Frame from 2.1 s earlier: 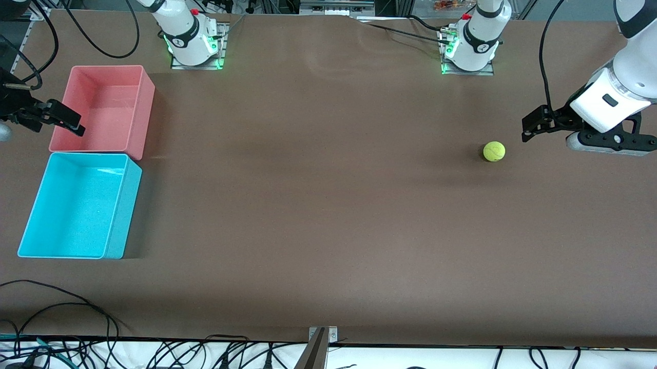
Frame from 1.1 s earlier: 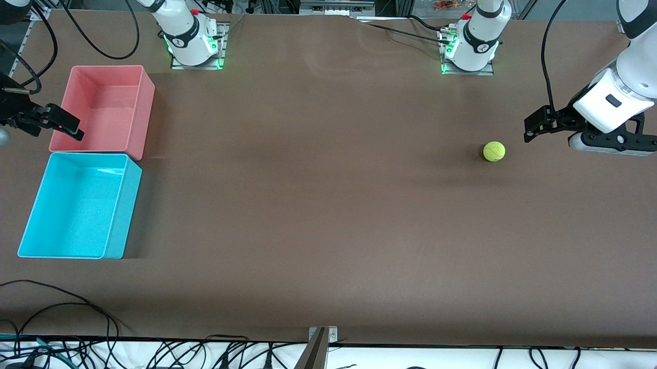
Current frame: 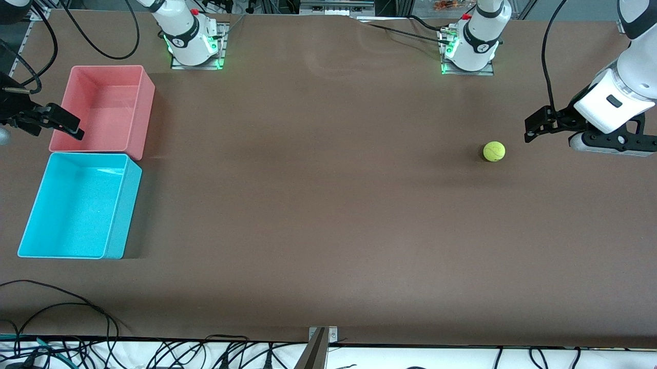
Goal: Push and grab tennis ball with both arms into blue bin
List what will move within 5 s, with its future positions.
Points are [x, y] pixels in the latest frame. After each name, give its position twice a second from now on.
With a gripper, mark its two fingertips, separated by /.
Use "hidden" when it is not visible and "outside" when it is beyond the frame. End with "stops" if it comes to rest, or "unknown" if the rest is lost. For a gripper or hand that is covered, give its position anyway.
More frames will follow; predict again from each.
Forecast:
robot's left gripper: [528, 138]/[568, 142] [528, 138]/[568, 142] [526, 139]/[566, 143] [526, 140]/[566, 144] [525, 140]/[565, 144] [525, 140]/[565, 144] [563, 147]/[602, 146] [612, 155]/[634, 143] [614, 149]/[614, 149] [583, 152]/[583, 152] [552, 144]/[552, 144]

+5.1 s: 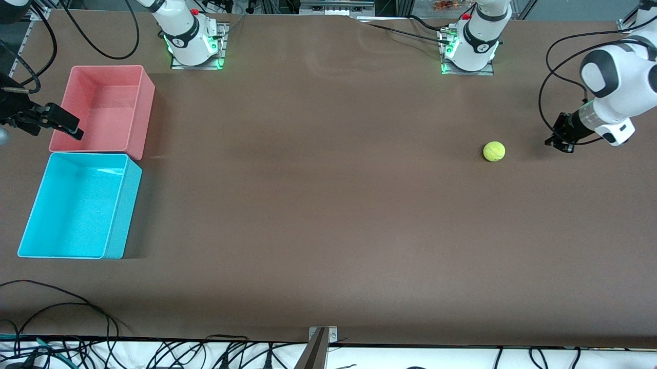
yellow tennis ball: [494, 152] [494, 152] [494, 152] [484, 149] [443, 140] [385, 130] [334, 125] [296, 124] [265, 127] [241, 131] [232, 138]
robot's left gripper: [547, 144]/[547, 144] [538, 151]/[538, 151] [536, 156]/[536, 155] [520, 158]/[520, 158] [456, 155]/[456, 155] [463, 153]/[463, 153] [510, 154]/[510, 154] [599, 149]/[599, 148] [599, 156]/[614, 142] [581, 155]/[617, 146] [550, 152]/[591, 150]
robot's right gripper: [40, 132]/[79, 136] [40, 132]/[79, 136] [40, 132]/[79, 136] [40, 132]/[79, 136] [40, 132]/[79, 136] [40, 132]/[79, 136] [42, 131]/[82, 134] [52, 127]/[90, 130] [96, 123]/[134, 122] [131, 123]/[166, 121] [167, 130]/[197, 127]

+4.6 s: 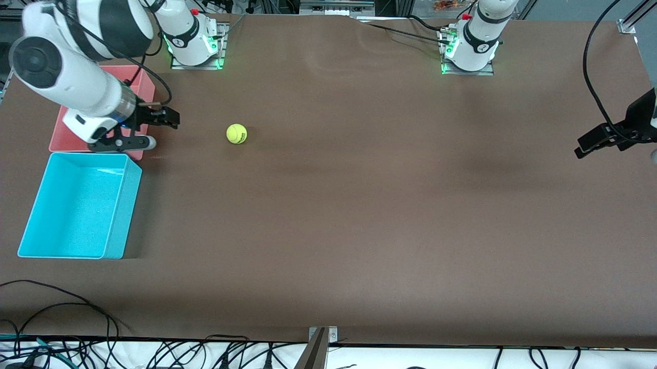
yellow tennis ball: [236, 133] [230, 140] [230, 144] [233, 148] [236, 151] [237, 152] [238, 154] [233, 159] [205, 166] [146, 173] [107, 176]
robot's left gripper: [577, 154]/[615, 147] [548, 152]/[589, 151] [526, 147]/[569, 150] [538, 151]/[580, 152] [535, 152]/[577, 154] [535, 152]/[578, 154] [532, 152]/[574, 155] [526, 152]/[567, 155] [526, 152]/[567, 155] [525, 152]/[566, 155] [521, 150]/[562, 156]
robot's right gripper: [140, 128]/[174, 126] [176, 130]/[204, 127] [196, 126]/[222, 122] [216, 141]/[241, 135] [223, 147]/[247, 141] [226, 152]/[250, 145] [227, 157]/[249, 149] [227, 162]/[243, 156] [201, 171]/[219, 164] [133, 182]/[154, 173] [89, 177]/[109, 168]

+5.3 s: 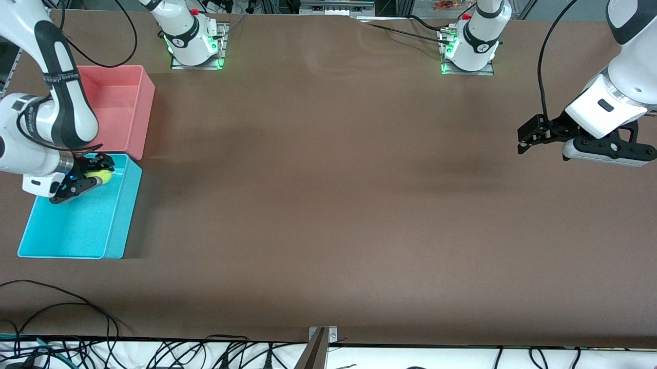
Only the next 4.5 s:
yellow tennis ball: [100, 175] [108, 178] stops
robot's right gripper: [93, 177]/[111, 169] [99, 181]/[118, 171] [88, 185]/[114, 173] [64, 172]/[94, 163] [60, 160]/[95, 158] [54, 152]/[92, 155] [28, 148]/[69, 153] [32, 157]/[71, 161] [49, 132]/[86, 135] [60, 130]/[97, 132]

